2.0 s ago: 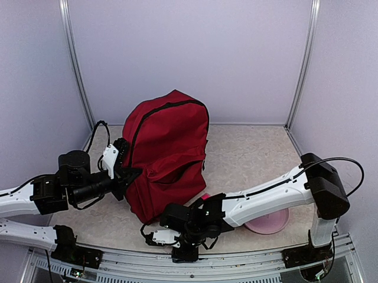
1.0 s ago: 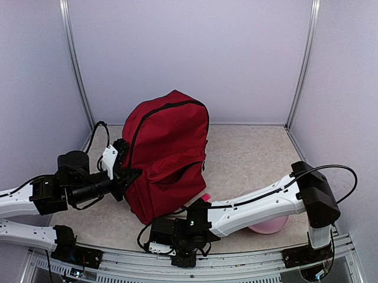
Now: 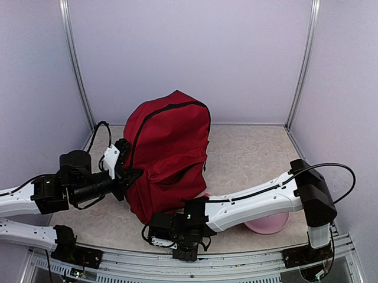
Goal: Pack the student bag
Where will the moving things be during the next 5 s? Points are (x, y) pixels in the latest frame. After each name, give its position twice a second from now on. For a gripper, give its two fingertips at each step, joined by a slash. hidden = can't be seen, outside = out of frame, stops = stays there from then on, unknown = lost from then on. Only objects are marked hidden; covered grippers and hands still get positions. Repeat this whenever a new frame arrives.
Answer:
thin white pen with pink cap: hidden hidden (181, 249) (181, 249) hidden (178, 248) hidden hidden hidden hidden (190, 246)
robot's right gripper: (183, 253)/(184, 248) (177, 263)/(178, 256) (178, 260)/(178, 259) (178, 259)/(178, 258) (178, 258)/(178, 255) (174, 264)/(174, 260) (174, 263)/(174, 260) (175, 257)/(176, 250) (181, 251)/(181, 251) (195, 242)/(195, 242) (185, 193)/(185, 193)

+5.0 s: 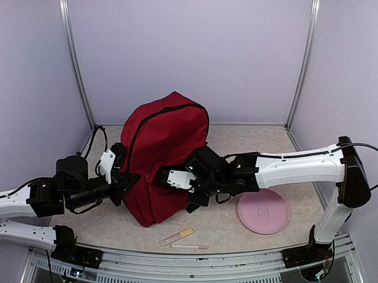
robot's right gripper: (184, 190)/(184, 190) (171, 160)/(171, 160) (168, 183)/(168, 177) (194, 253)/(197, 234) (192, 249)/(193, 240) (190, 247)/(191, 246) (192, 245)/(192, 244) (191, 235)/(191, 234) (175, 183)/(175, 182) (171, 165)/(170, 164) (178, 180)/(175, 170)

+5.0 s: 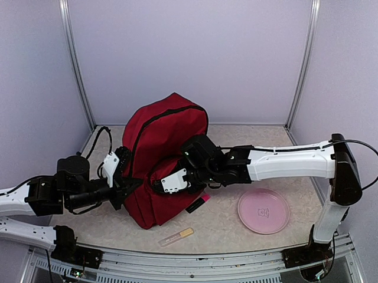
translucent highlighter with orange cap: (176, 237) (176, 237) (176, 237) (176, 237) (177, 237) (181, 199) hidden hidden (171, 181) (171, 178) (169, 180)
robot's right gripper: (178, 180)/(175, 171) (170, 193)/(167, 170) (177, 254)/(171, 229) (178, 242)/(175, 232) (178, 239)/(178, 235) (183, 197)/(183, 193) (179, 165)/(179, 161) (172, 180)/(170, 177) (167, 185)/(164, 181) (177, 189)/(169, 177) (177, 182)/(175, 171)

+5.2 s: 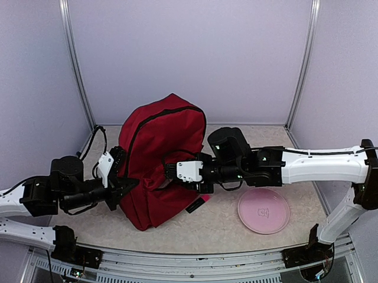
black highlighter with pink cap: (198, 203) (198, 203) (198, 203) (198, 203) (198, 203) (198, 203) (194, 213) (193, 217) (194, 217) (199, 218) (190, 195)
translucent highlighter with orange cap: (168, 182) (168, 183) (172, 190) hidden hidden hidden hidden hidden hidden hidden hidden
robot's left gripper: (137, 180)/(138, 181) (138, 184)/(138, 185) (137, 184)/(138, 184) (135, 183)/(135, 183) (130, 178)/(130, 178) stops
robot's right gripper: (177, 183)/(177, 171) (179, 186)/(181, 168) (186, 194)/(184, 180) (192, 196)/(190, 185) (216, 190)/(220, 176) (205, 188)/(209, 184) (205, 213)/(207, 210) (193, 221)/(204, 204) (193, 222)/(201, 213) (203, 222)/(206, 218) (202, 207)/(204, 201)

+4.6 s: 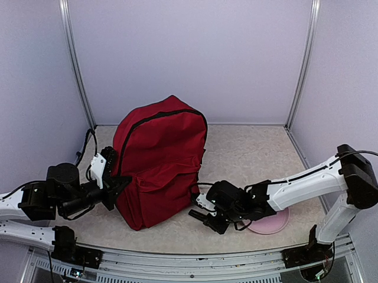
red backpack: (159, 162) (159, 162) (155, 161) (155, 162) (153, 162) (152, 162) (150, 162) (148, 161) (151, 156) (153, 161) (150, 160)
black highlighter with pink cap: (202, 218) (186, 187) hidden hidden hidden hidden hidden (156, 176) hidden hidden hidden
robot's left gripper: (130, 177)/(131, 178) (130, 177)/(131, 178) (133, 180)/(134, 180) (131, 179)/(131, 180) (131, 180)/(132, 180) (124, 178)/(125, 178) (120, 176)/(121, 176) (120, 176)/(120, 176) (111, 160)/(111, 160) (94, 156)/(114, 157) (70, 134)/(80, 126)
robot's right gripper: (205, 223)/(208, 219) (192, 191)/(194, 185) (176, 174)/(175, 168) (172, 184)/(169, 179) (164, 183)/(159, 177) (167, 181)/(160, 164) (186, 158)/(194, 133) (186, 139)/(189, 136) (201, 122)/(201, 122) (198, 153)/(198, 153) (199, 150)/(199, 150)

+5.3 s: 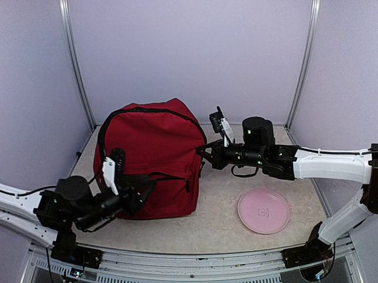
red backpack: (150, 160) (147, 160) (146, 160) (146, 161) (147, 162) (164, 159) (163, 161) (163, 162) (164, 162) (171, 162) (175, 162)
robot's left gripper: (146, 175)/(154, 179) (181, 187)/(191, 192) (177, 189)/(185, 191) (178, 186)/(187, 188) (177, 185)/(178, 185) (158, 180)/(159, 180) (158, 186)/(158, 186) (156, 186)/(157, 186) (146, 179)/(147, 179) (126, 172)/(127, 172) (137, 165)/(137, 165)
robot's right gripper: (198, 149)/(198, 149) (192, 151)/(192, 151) (191, 152)/(191, 152) (190, 153)/(190, 153) (193, 152)/(193, 152) (204, 150)/(204, 150) (207, 143)/(214, 133) (165, 201)/(167, 182) (180, 180)/(180, 180) (196, 178)/(196, 178) (200, 177)/(200, 177)

